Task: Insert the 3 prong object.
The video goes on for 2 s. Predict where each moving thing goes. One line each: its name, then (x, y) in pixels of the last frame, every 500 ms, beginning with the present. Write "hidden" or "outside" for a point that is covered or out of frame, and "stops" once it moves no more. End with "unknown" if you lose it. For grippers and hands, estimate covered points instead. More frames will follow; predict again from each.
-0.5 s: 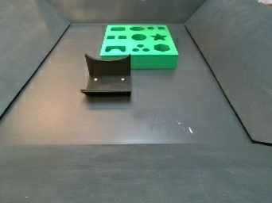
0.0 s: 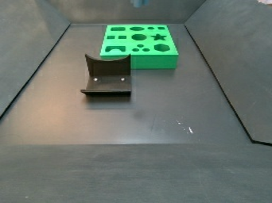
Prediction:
blue three-prong peg: (139, 3) (139, 8) (138, 15) (142, 23) (140, 25)

